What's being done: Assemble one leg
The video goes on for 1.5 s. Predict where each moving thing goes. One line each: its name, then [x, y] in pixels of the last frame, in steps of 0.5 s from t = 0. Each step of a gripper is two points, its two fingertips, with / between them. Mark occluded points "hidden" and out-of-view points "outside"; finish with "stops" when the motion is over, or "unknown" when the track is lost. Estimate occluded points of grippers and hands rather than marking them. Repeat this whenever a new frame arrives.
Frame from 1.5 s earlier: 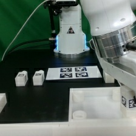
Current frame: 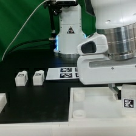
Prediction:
gripper: [123, 98]/outside [128, 97]/outside [134, 97]/outside [133, 94]/outside

